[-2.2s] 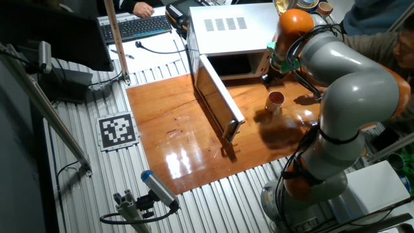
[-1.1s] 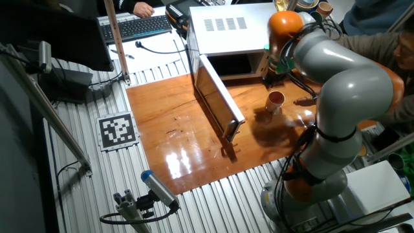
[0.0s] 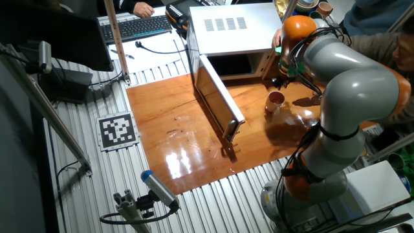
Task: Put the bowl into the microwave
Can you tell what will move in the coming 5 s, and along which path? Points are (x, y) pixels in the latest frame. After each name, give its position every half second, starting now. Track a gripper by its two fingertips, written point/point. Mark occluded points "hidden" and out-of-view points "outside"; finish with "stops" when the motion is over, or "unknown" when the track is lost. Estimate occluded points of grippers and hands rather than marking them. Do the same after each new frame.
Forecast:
gripper: (277, 88)/(283, 87) (278, 89)/(283, 87) (277, 89)/(282, 87) (276, 90)/(282, 88) (276, 91)/(281, 90) (275, 93)/(281, 92) (274, 96)/(280, 95) (273, 98)/(279, 96) stops

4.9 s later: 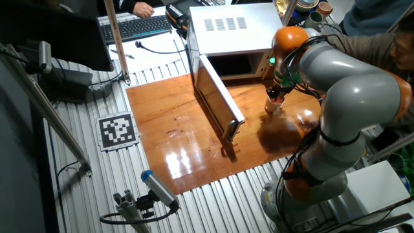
gripper: (274, 99)/(279, 98) (275, 102)/(281, 100) (276, 104)/(282, 102) (276, 104)/(281, 103) (275, 106)/(280, 104) (274, 107)/(280, 105) (274, 107)/(279, 105) stops

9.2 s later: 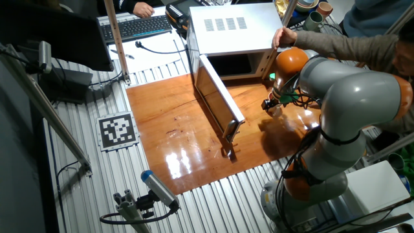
gripper: (266, 110)/(282, 106) (265, 110)/(282, 106) (265, 110)/(281, 106) (265, 110)/(281, 107) (265, 110)/(281, 107) (264, 111)/(280, 107) (264, 111)/(280, 107) (264, 112)/(280, 108) (263, 112)/(279, 109) (265, 113)/(277, 109) (269, 112)/(274, 110)

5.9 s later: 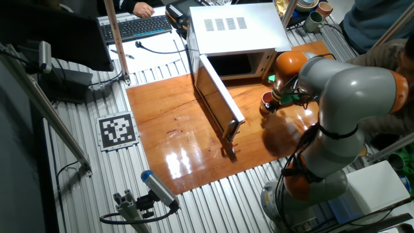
pinkish-brown mug: (267, 102) (267, 102) (267, 101) (267, 100) (267, 100) (268, 99) (268, 96) (263, 91) (259, 86) (255, 85) (255, 84)
gripper: (271, 110)/(273, 110) (271, 110)/(273, 109) (270, 109)/(273, 108) (270, 109)/(272, 108) (270, 108)/(273, 108) (272, 109)/(274, 108) (269, 106)/(271, 105) (265, 101)/(267, 100) (262, 96)/(264, 95) (258, 94)/(261, 94) (258, 94)/(261, 93)

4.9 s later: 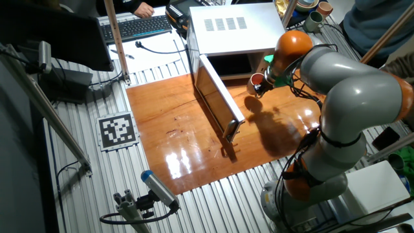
pinkish-brown mug: (255, 84) (256, 83) (256, 83) (256, 83) (255, 81) (254, 78) (252, 76) stops
gripper: (258, 93)/(261, 93) (258, 93)/(261, 93) (258, 93)/(260, 93) (258, 93)/(260, 93) (258, 93)/(260, 93) (256, 89)/(258, 89) (254, 85)/(257, 85) stops

